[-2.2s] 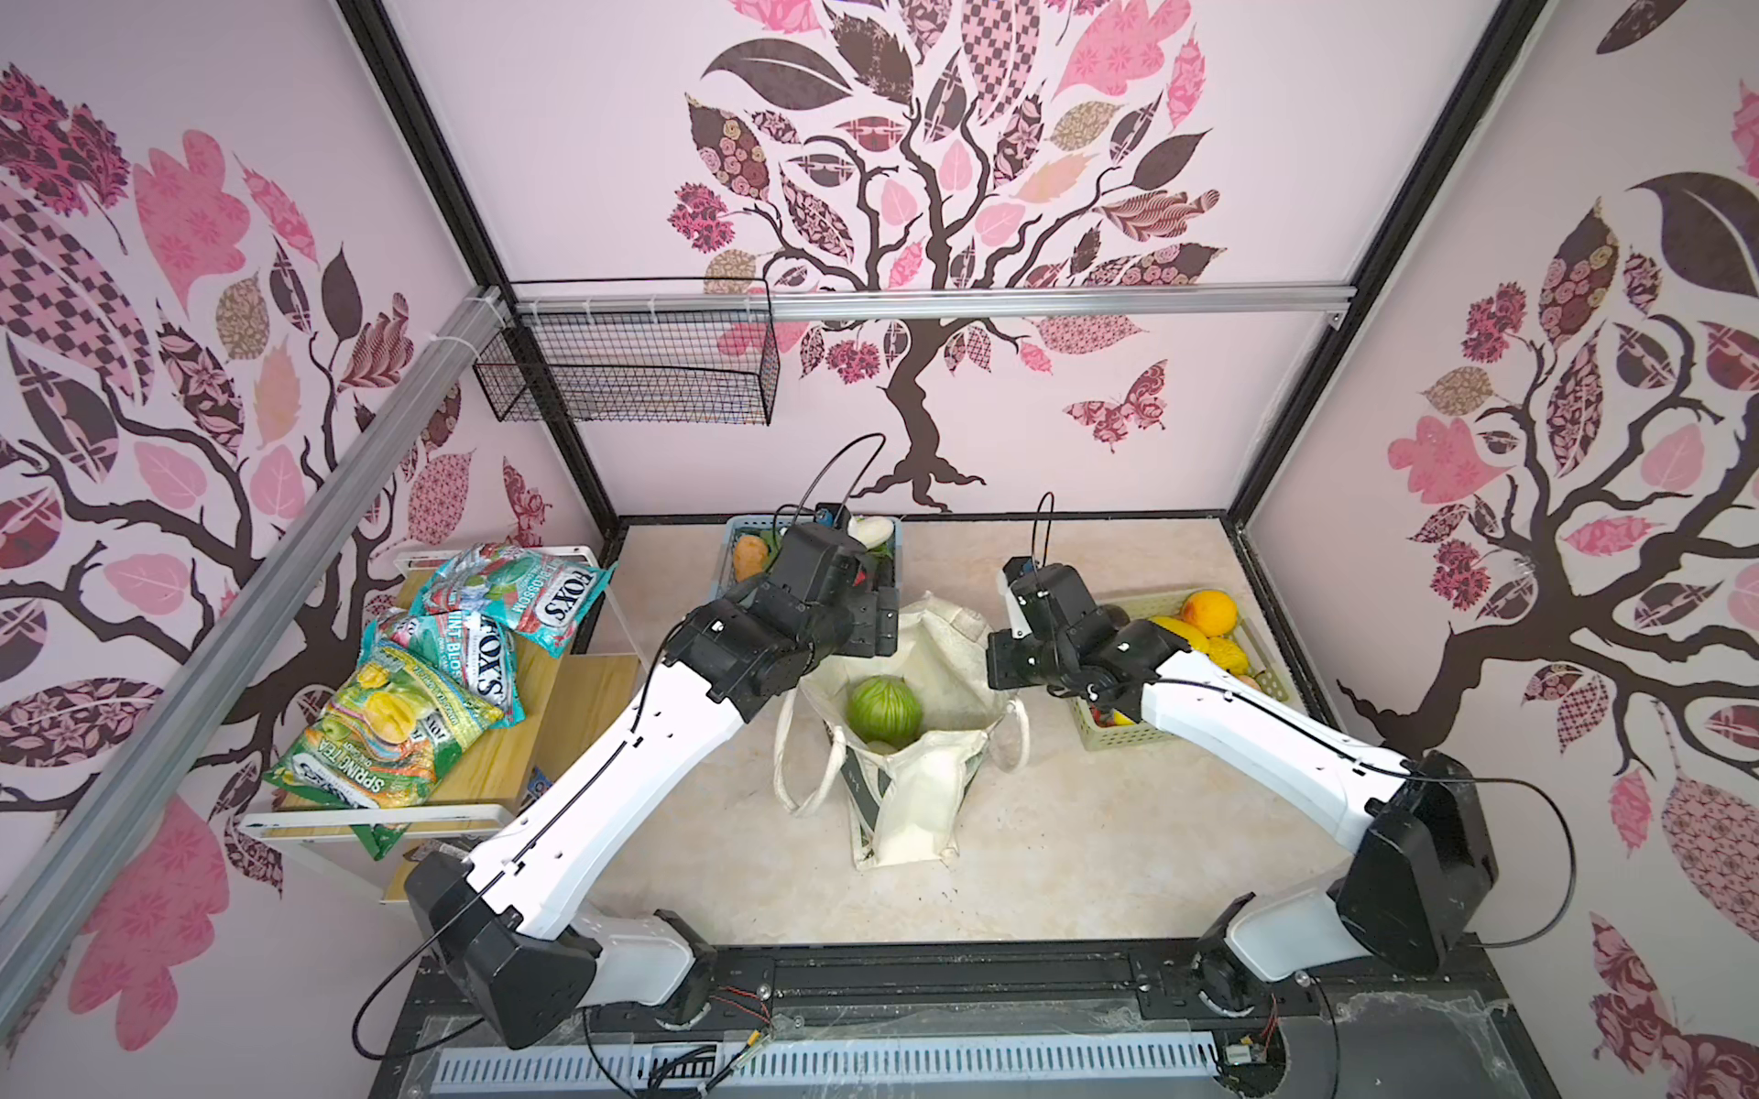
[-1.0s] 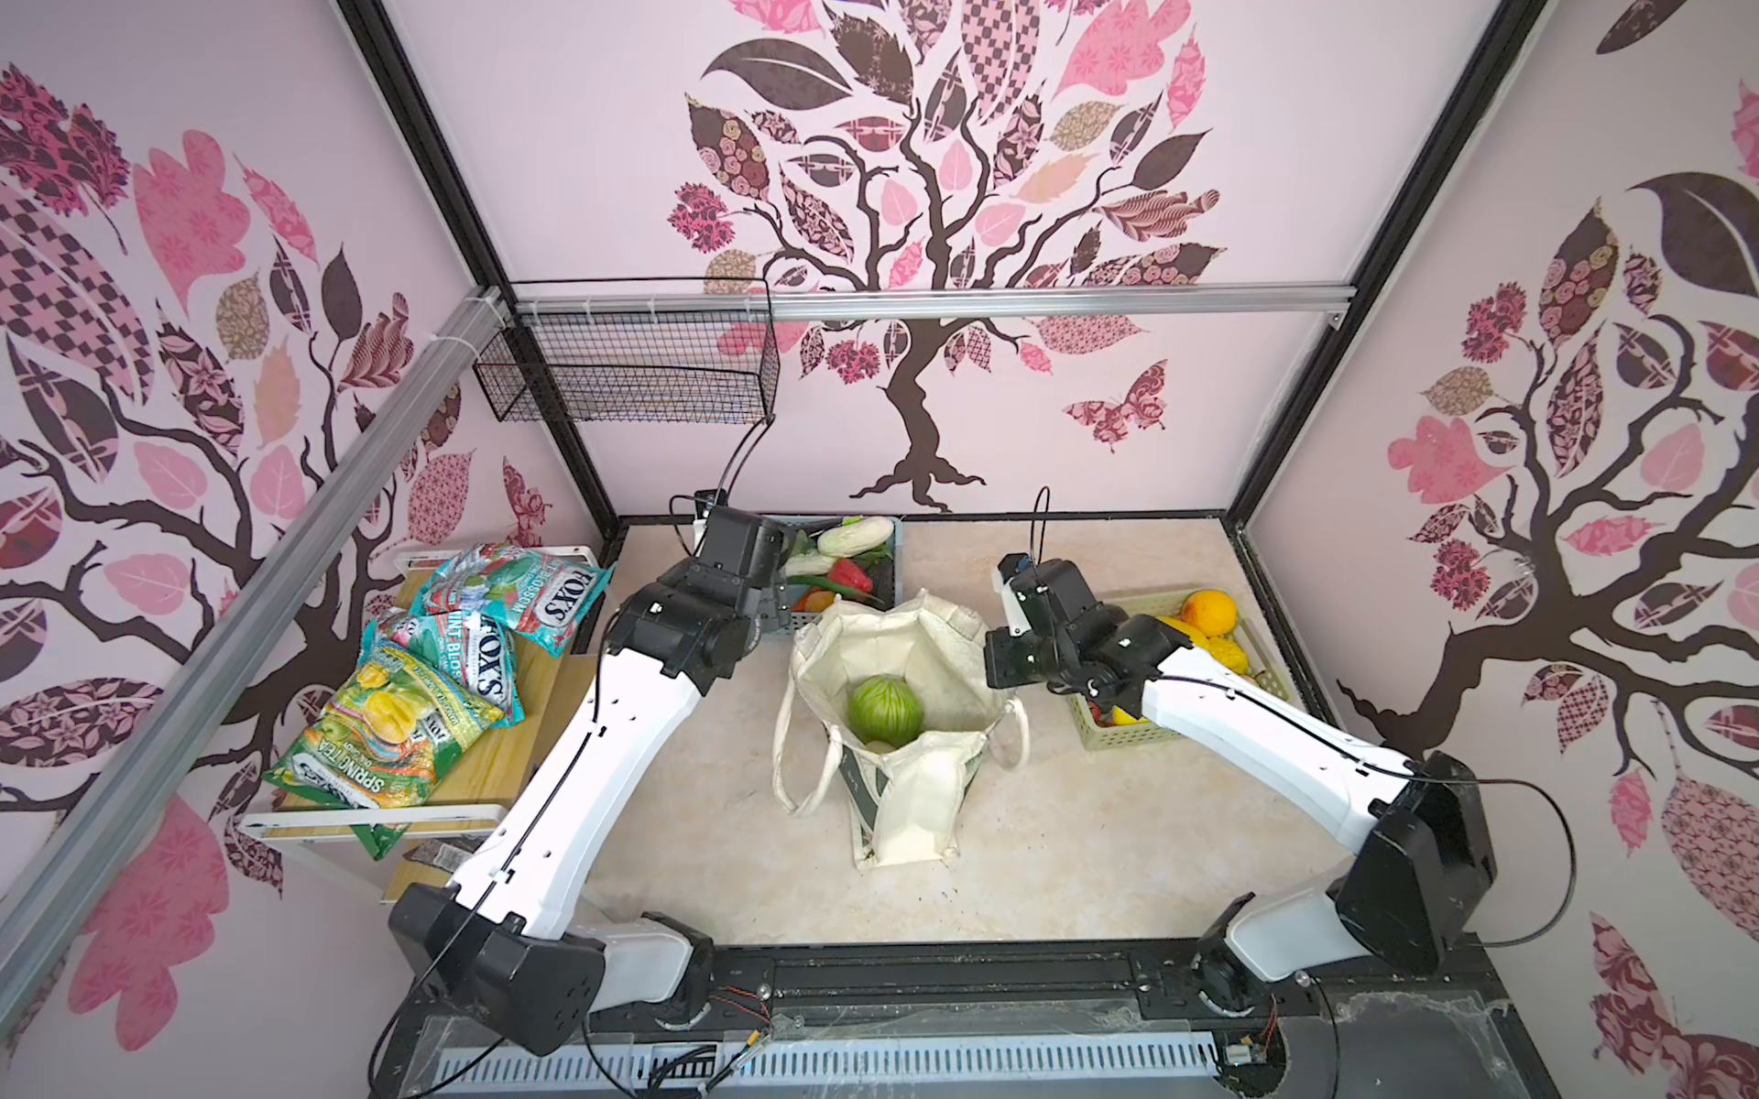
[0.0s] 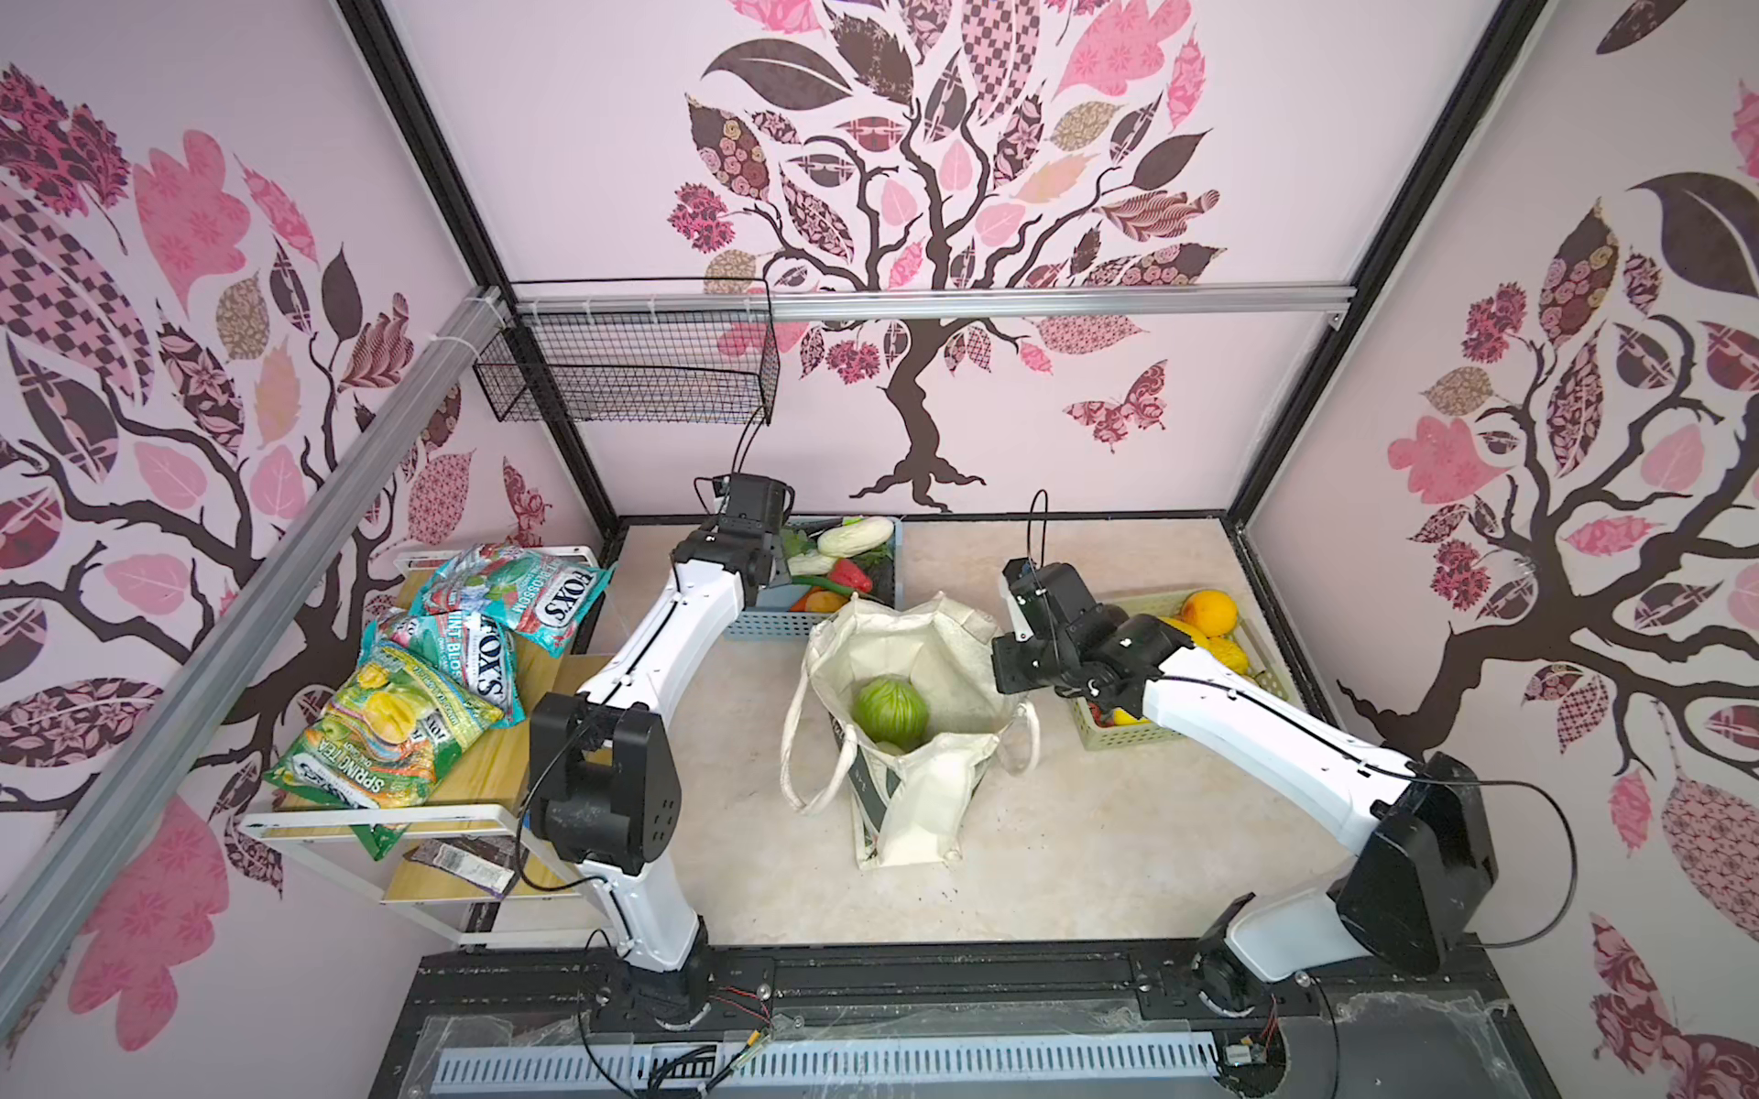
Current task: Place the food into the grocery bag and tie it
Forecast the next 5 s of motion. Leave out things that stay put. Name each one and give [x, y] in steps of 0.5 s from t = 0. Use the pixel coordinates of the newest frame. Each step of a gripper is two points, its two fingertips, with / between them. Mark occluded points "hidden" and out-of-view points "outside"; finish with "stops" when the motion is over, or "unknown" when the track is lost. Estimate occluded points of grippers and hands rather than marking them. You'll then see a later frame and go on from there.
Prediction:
robot's left gripper: [719, 569]/[764, 560] [727, 571]/[766, 563] [722, 568]/[759, 559] [726, 567]/[765, 557] [729, 563]/[770, 550] [734, 561]/[763, 550] [733, 563]/[762, 552] [743, 557]/[773, 546] [747, 548]/[779, 537] [766, 549]/[797, 535] [810, 557]/[838, 544]

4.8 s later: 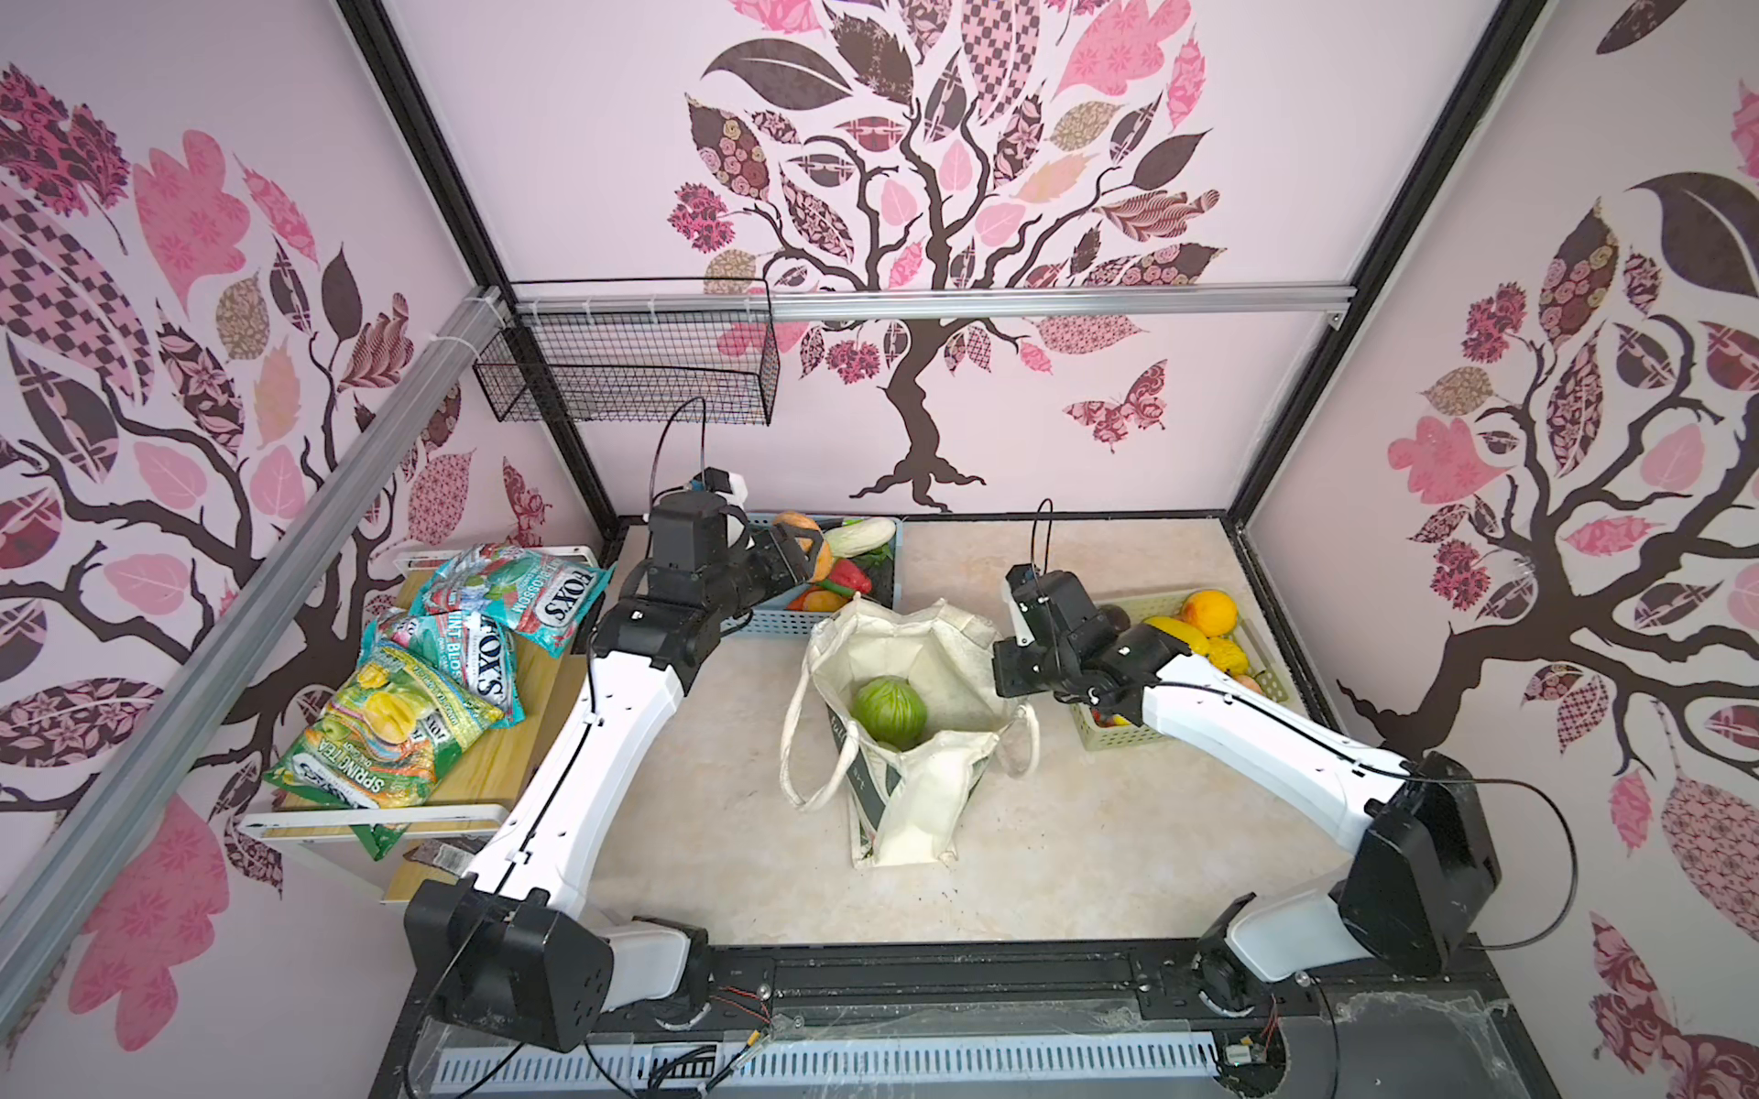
cream canvas tote bag: [907, 725] [907, 725] [909, 718] [910, 717] [910, 719] [908, 721] [904, 725] [900, 732] [903, 731] [926, 731] [963, 724]
round green cabbage: [888, 712] [888, 712] [892, 712] [893, 712] hidden hidden hidden hidden [885, 734] [905, 731] [936, 722]
orange-brown potato: [802, 544] [882, 580] [903, 646] [915, 698] [917, 712] [918, 720] hidden hidden hidden hidden hidden
robot's left gripper: [790, 553]/[819, 539] [869, 585]/[898, 577] [894, 652]/[925, 649] [899, 695]/[931, 696] [899, 720]/[932, 723] [900, 736]/[933, 740] [903, 742]/[935, 746] [894, 743]/[939, 748] [905, 690]/[955, 695] [860, 608]/[916, 607] [805, 586]/[861, 577]
robot's right gripper: [998, 661]/[1000, 661] [994, 653]/[996, 652] [987, 636]/[989, 636] [983, 638]/[985, 637] [982, 638]/[983, 638] [975, 637]/[976, 637] [968, 639]/[970, 638] [970, 646]/[972, 645] [984, 653]/[985, 653] [1016, 665]/[1018, 664] [1068, 668]/[1070, 668]

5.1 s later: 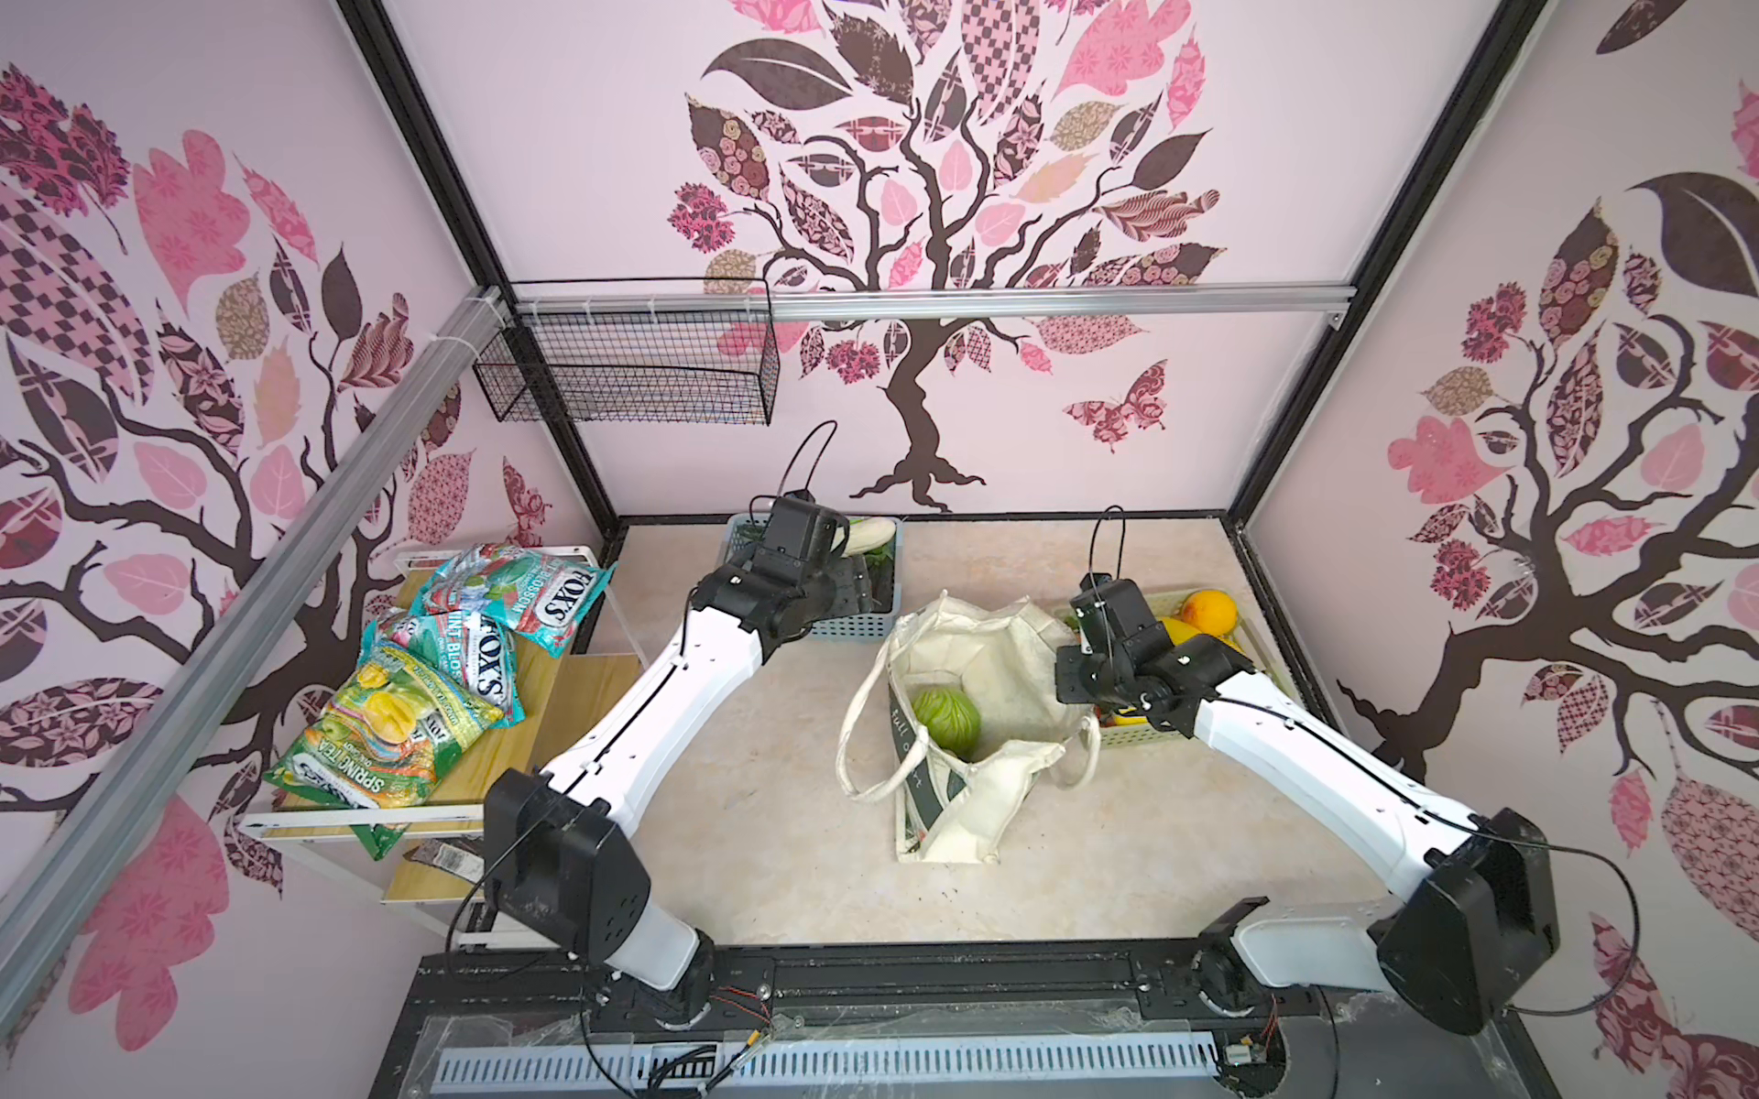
robot's left gripper: [809, 588]/[864, 580] [817, 604]/[860, 586] [842, 603]/[870, 582] [848, 596]/[870, 578] [851, 593]/[866, 581] [851, 593]/[859, 587] [847, 598]/[848, 597] [839, 601]/[841, 600] [829, 591]/[831, 589] [841, 570]/[843, 569] [920, 610]/[923, 610]
robot's right gripper: [1072, 669]/[1075, 669] [1080, 673]/[1083, 673] [1082, 673]/[1084, 673] [1080, 674]/[1082, 674] [1077, 674]/[1079, 674] [1069, 672]/[1071, 672] [1063, 671]/[1065, 671] [1056, 668]/[1058, 668] [1051, 667]/[1054, 667] [1043, 663]/[1045, 663] [1034, 654]/[1036, 654]

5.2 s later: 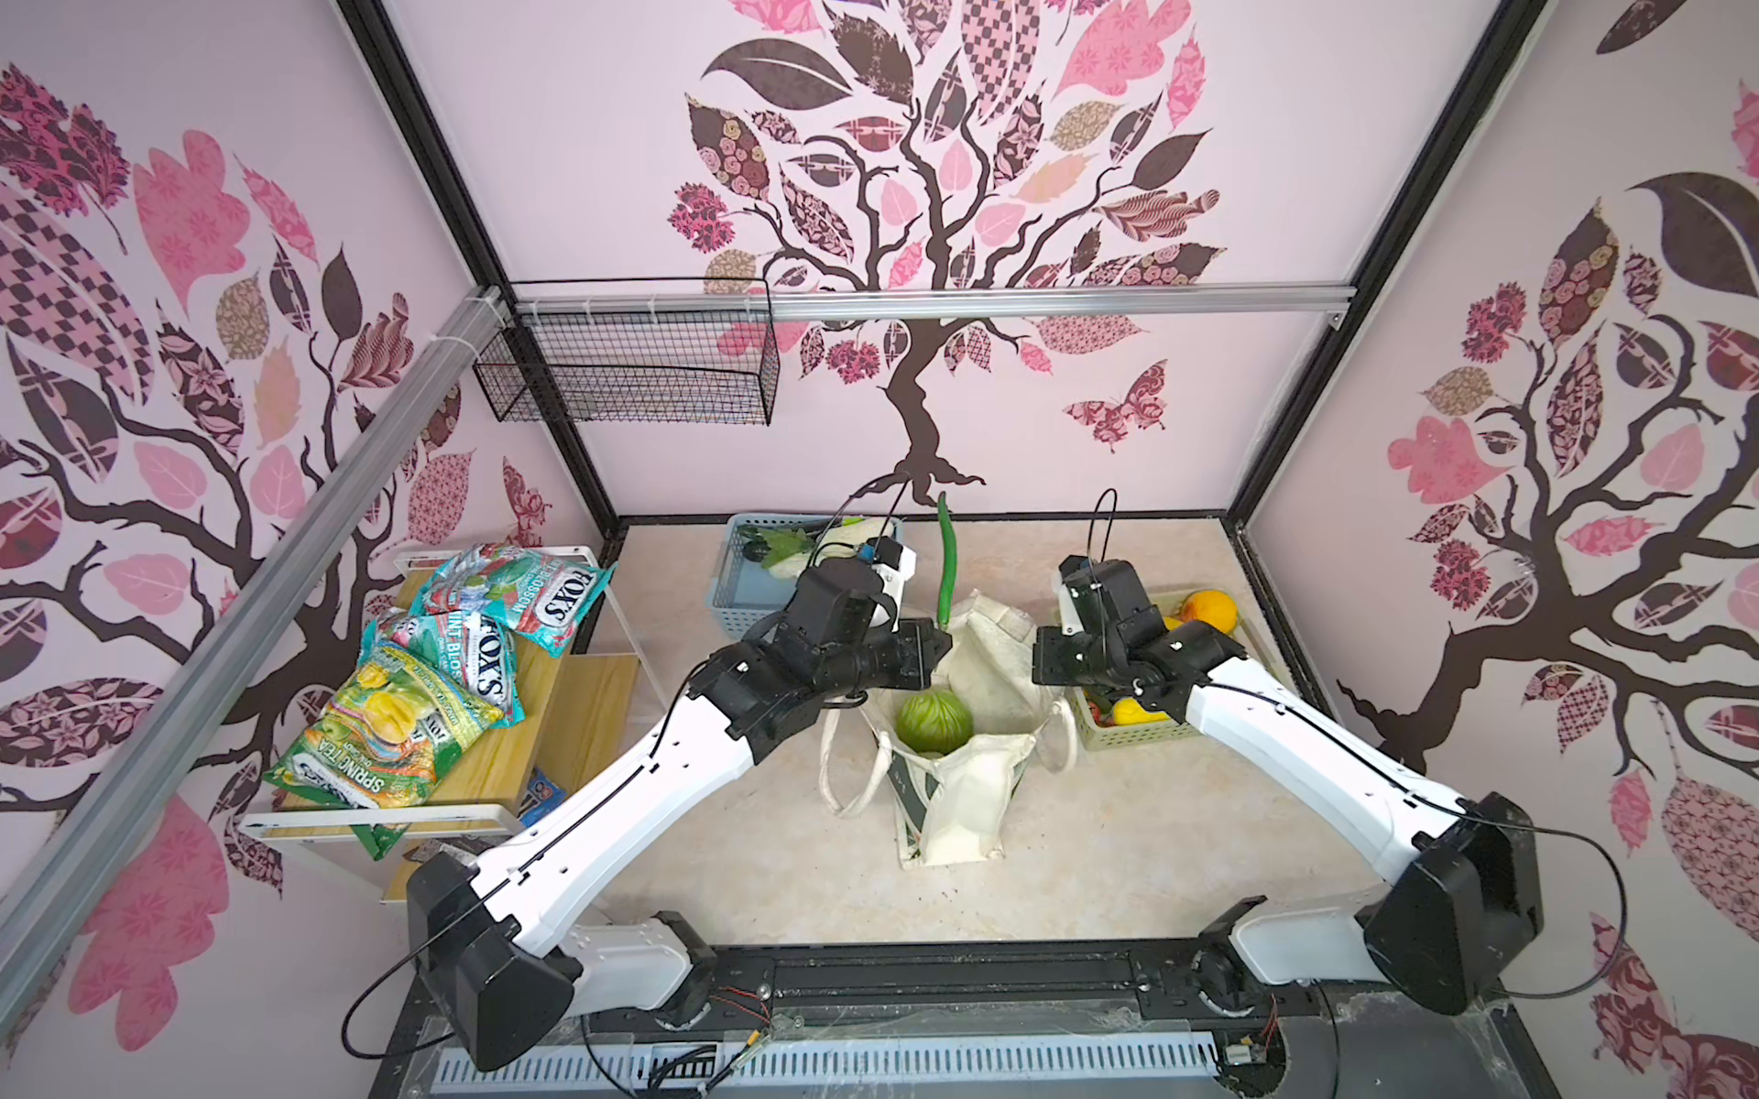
long green chili pepper: [945, 566] [950, 604] [948, 646] [940, 660] [932, 675] [923, 690] [951, 678] [957, 678] [959, 685] [975, 690] [995, 691]
robot's left gripper: [946, 642]/[949, 642] [936, 685]/[939, 686] [926, 724]/[928, 724] [913, 741]/[916, 742] [899, 751]/[901, 752] [896, 737]/[907, 740] [891, 706]/[917, 713] [832, 642]/[872, 647] [779, 620]/[824, 626] [774, 607]/[816, 605] [799, 613]/[843, 610]
robot's right gripper: [1034, 654]/[1036, 654] [1028, 642]/[1030, 642] [1021, 634]/[1023, 634] [1015, 624]/[1017, 624] [1020, 614]/[1022, 614] [1005, 619]/[1007, 619] [1002, 623]/[1004, 623] [1004, 630]/[1007, 630] [1011, 641]/[1013, 640] [1066, 656]/[1069, 656] [1087, 665]/[1089, 665]

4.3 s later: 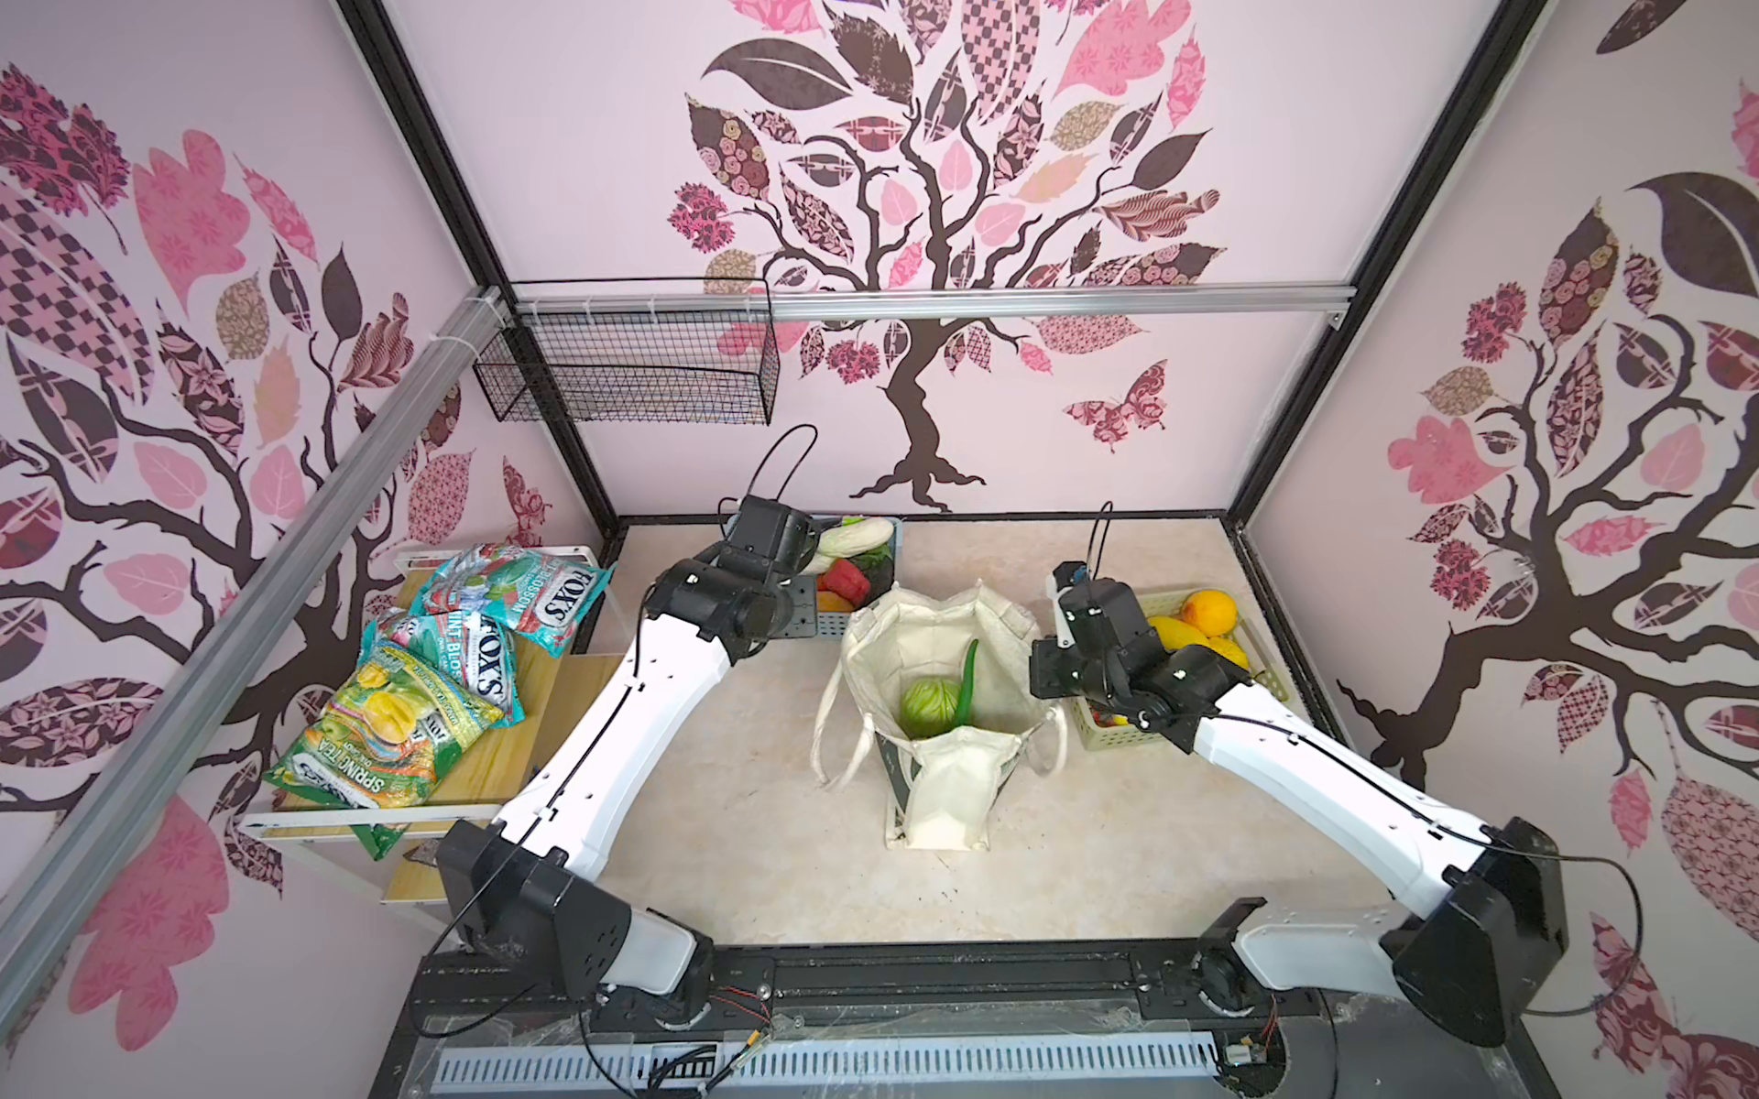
cream canvas tote bag: [943, 709] [961, 710] [980, 711] stops
round green cabbage: [932, 709] [950, 709] [969, 709] stops
long green chili pepper: [967, 690] [987, 691] [1007, 692] stops
robot's left gripper: [761, 607]/[805, 606] [794, 620]/[837, 617] [790, 593]/[838, 588] [799, 583]/[845, 577] [803, 593]/[849, 588] [802, 596]/[846, 589] [794, 600]/[838, 591] [823, 596]/[860, 579] [839, 580]/[875, 561] [809, 586]/[850, 573] [821, 575]/[868, 575]
robot's right gripper: [1037, 653]/[1039, 653] [1083, 661]/[1086, 661] stops

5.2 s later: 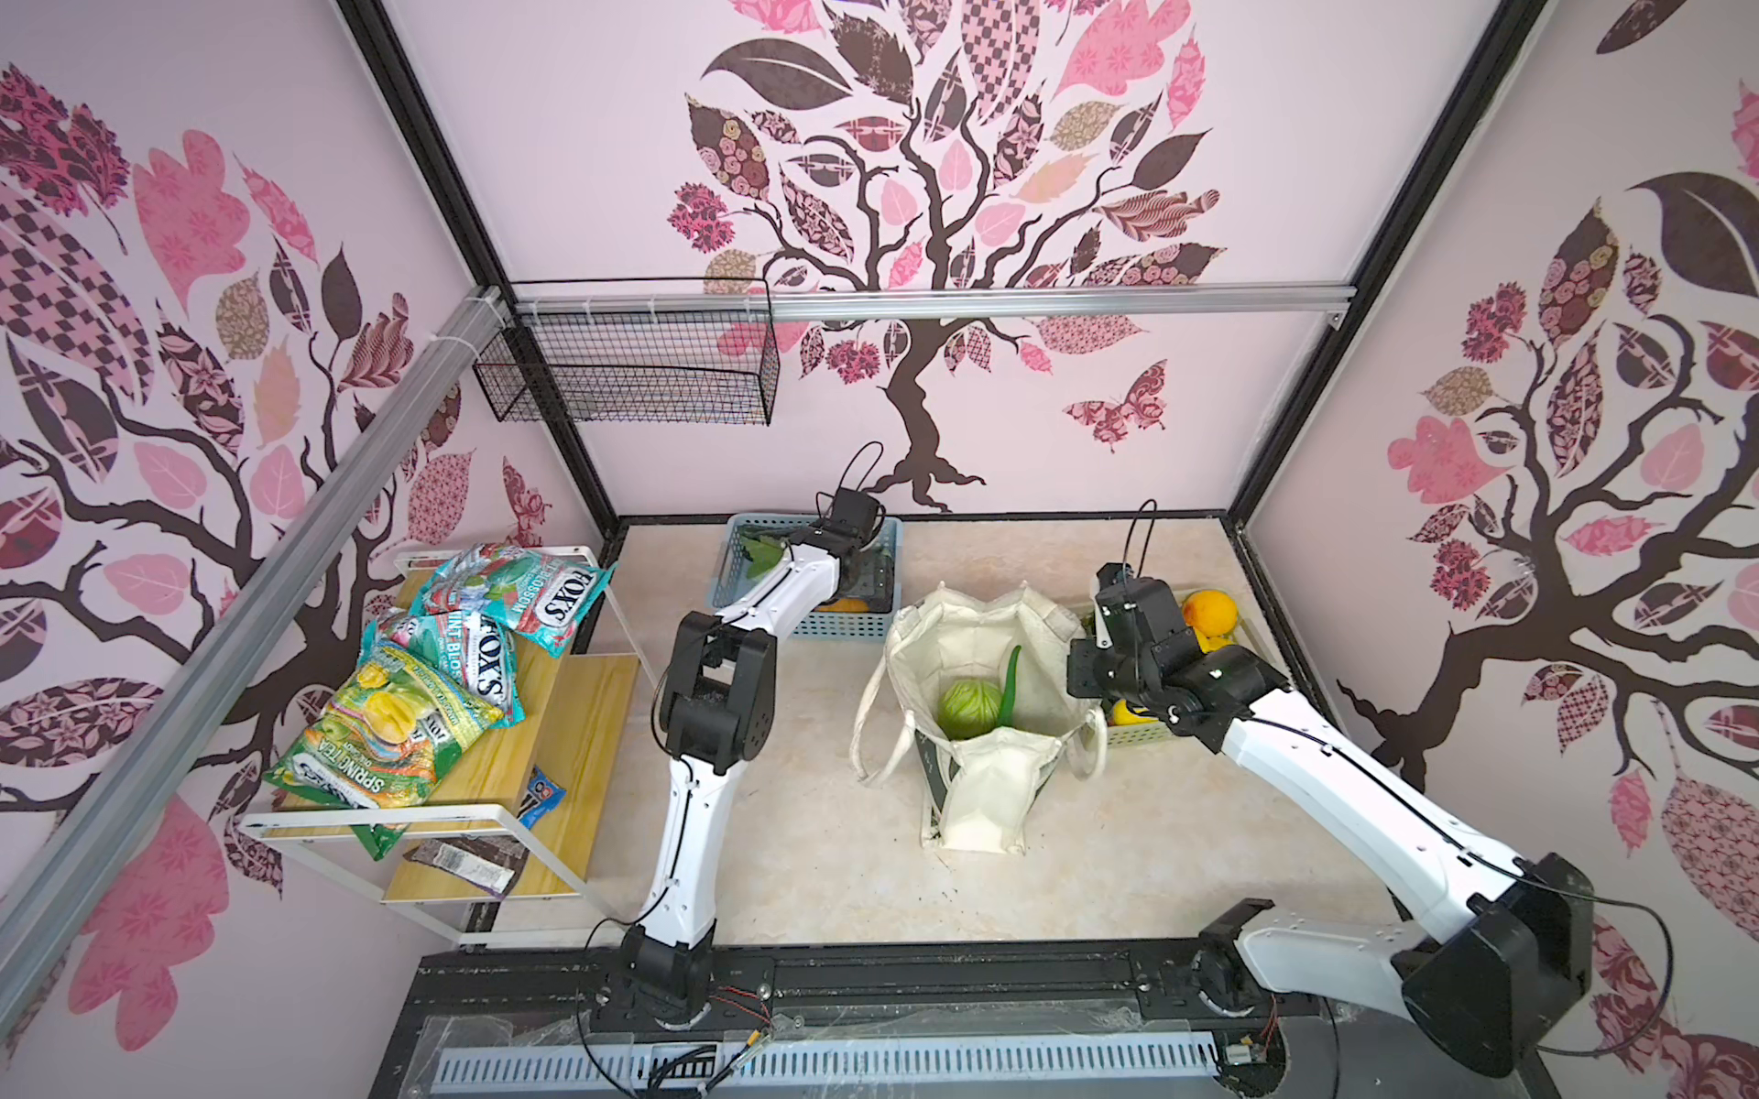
cream canvas tote bag: [981, 712] [981, 712] [978, 714] [975, 714] [961, 717] [939, 720] stops
round green cabbage: [970, 709] [969, 709] [964, 710] [962, 712] [949, 715] [927, 721] stops
long green chili pepper: [1009, 690] [1008, 690] [1002, 690] [1000, 692] [986, 695] [961, 698] stops
red tomato: hidden hidden hidden hidden hidden hidden [860, 546] [883, 591] [896, 631] [917, 672] [937, 712]
robot's left gripper: [811, 577]/[866, 578] [815, 572]/[867, 572] [818, 572]/[865, 571] [808, 570]/[855, 568] [804, 557]/[853, 548] [801, 536]/[849, 519] [831, 544]/[879, 530] [847, 596]/[893, 586] [874, 636]/[922, 633] [905, 672]/[956, 677] [902, 703]/[954, 709]
robot's right gripper: [1076, 658]/[1078, 658] [1073, 658]/[1075, 658] [1071, 657]/[1073, 657] [1067, 657]/[1069, 657] [1049, 658]/[1050, 658] [1020, 657]/[1022, 657] [1014, 653]/[1016, 653] stops

